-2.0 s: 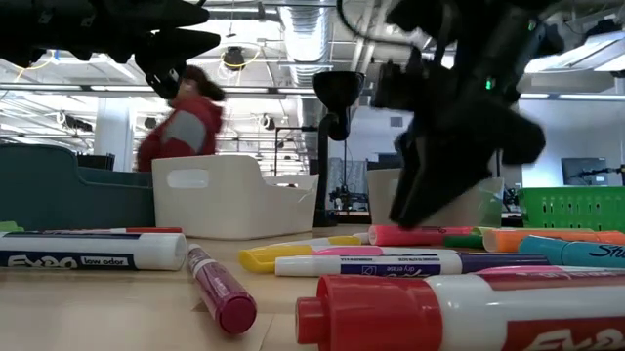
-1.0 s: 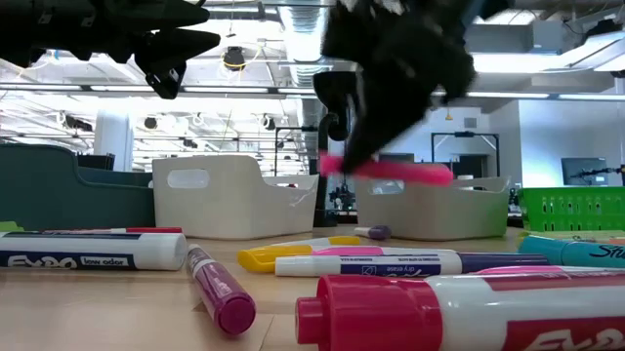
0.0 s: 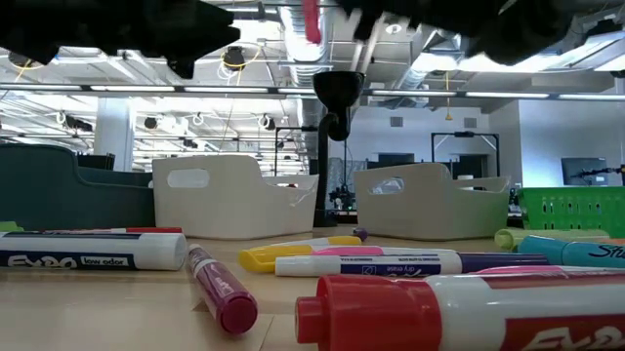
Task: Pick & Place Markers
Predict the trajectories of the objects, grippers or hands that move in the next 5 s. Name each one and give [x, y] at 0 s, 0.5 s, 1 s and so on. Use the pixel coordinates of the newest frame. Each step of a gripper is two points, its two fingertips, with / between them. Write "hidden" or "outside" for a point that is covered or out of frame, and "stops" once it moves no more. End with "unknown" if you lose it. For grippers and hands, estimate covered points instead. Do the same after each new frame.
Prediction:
pink highlighter: [309, 0] [273, 15] [270, 23] [260, 36] [207, 81] [135, 133] hidden hidden hidden hidden hidden
robot's left gripper: [239, 32]/[232, 18] [279, 50]/[276, 34] [286, 35]/[286, 24] [285, 43]/[285, 34] [224, 98]/[227, 92] [138, 147]/[140, 141] [67, 204]/[68, 202] [73, 203]/[75, 200] [79, 144]/[80, 131] outside outside

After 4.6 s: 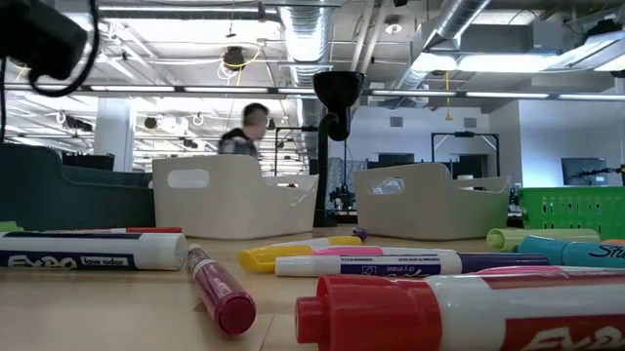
white marker with light green cap: [4, 227] [7, 227] [10, 226] [78, 134] [189, 119] hidden hidden hidden hidden hidden hidden
robot's left gripper: outside outside outside [23, 126]/[21, 115] [229, 104]/[231, 100] [238, 191]/[241, 190] [238, 196]/[243, 194] [251, 159]/[256, 154] [215, 3]/outside outside outside
robot's right gripper: outside outside outside outside outside/[307, 4] [307, 7]/[311, 16] [307, 13]/[312, 21] stops

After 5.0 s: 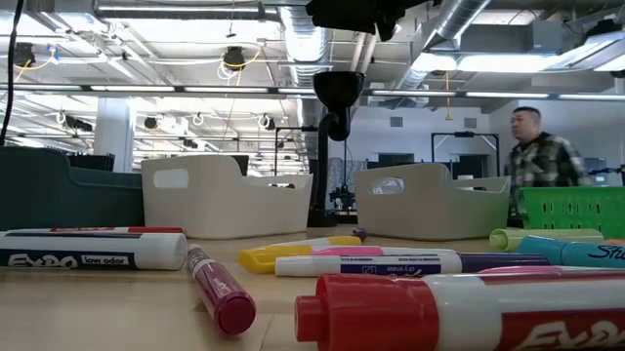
white marker with black cap: hidden hidden hidden hidden hidden hidden [201, 117] [229, 153] hidden hidden hidden
robot's left gripper: outside outside outside outside outside [4, 143]/outside [223, 122]/[225, 119] [227, 183]/[231, 182] [227, 203]/[232, 203] [239, 146]/[244, 141] [184, 92]/[183, 80]
robot's right gripper: [307, 11]/[312, 21] [307, 12]/[312, 22] [308, 16]/[313, 25] [310, 18]/[314, 28] [310, 18]/[314, 28] [310, 18]/[314, 28] [309, 19]/[314, 28] [310, 19]/[314, 29] [310, 19]/[314, 29] [310, 19]/[314, 29] [309, 26]/[314, 34]

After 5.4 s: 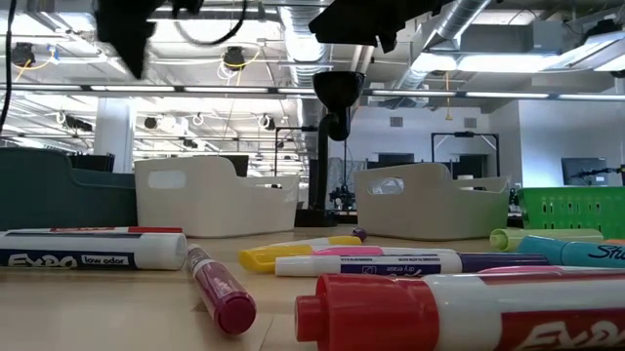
blue highlighter: hidden hidden hidden hidden hidden hidden hidden hidden hidden [78, 105] [125, 175]
white plastic bin: [217, 198] [217, 198] [217, 198] [217, 198] [217, 198] [226, 198] [238, 198] stops
dark teal plastic bin: [72, 192] [72, 192] [72, 192] [72, 191] [72, 189] [78, 188] [85, 187] stops
thin marker with red cap: [98, 232] [98, 232] [98, 232] [98, 232] [98, 232] [103, 233] [109, 235] [112, 237] stops
robot's left gripper: [139, 81]/[140, 73] outside outside outside outside outside outside outside outside [112, 109]/[114, 100] [138, 180]/[142, 177]

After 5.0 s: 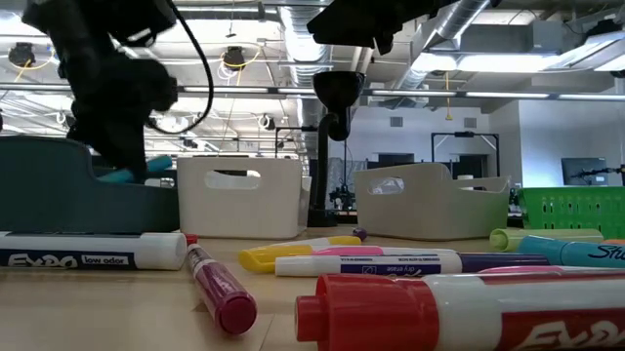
white marker with yellow cap: [307, 245] [307, 245] [307, 245] [307, 245] [307, 245] [307, 245] [316, 244] [324, 243] [331, 225] [368, 145] [475, 124]
robot's left gripper: [138, 180]/[142, 177] [127, 205]/[132, 203] [150, 161]/[156, 154] [232, 42]/[229, 30] [252, 68]/[250, 60] [261, 44]/[256, 36] [269, 40]/[266, 32] [273, 44]/[267, 29] stops
robot's right gripper: [308, 30]/[313, 39] [307, 27]/[311, 37] [309, 33]/[314, 44] [322, 46]/[324, 58] [352, 17]/[345, 35] [322, 130]/[312, 145] [318, 216]/[308, 217] [320, 244]/[309, 241] [324, 286]/[319, 283] [332, 126]/[330, 129] [479, 138]/[478, 138]

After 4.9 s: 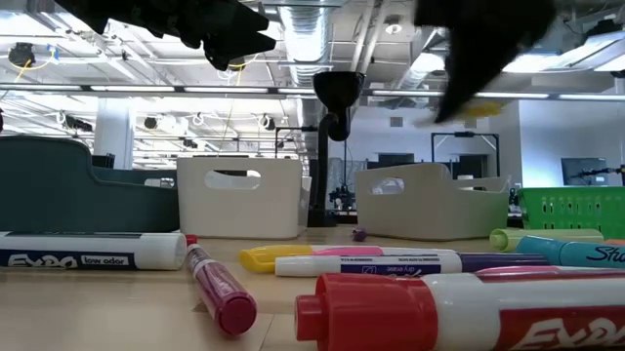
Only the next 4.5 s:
white marker with yellow cap: [459, 115] [541, 159] [591, 185] hidden hidden hidden hidden hidden hidden hidden
robot's right gripper: [444, 126]/[443, 127] [547, 151]/[547, 150] [570, 209]/[569, 208] [556, 207]/[556, 205] [584, 122]/[584, 137] outside outside outside outside outside

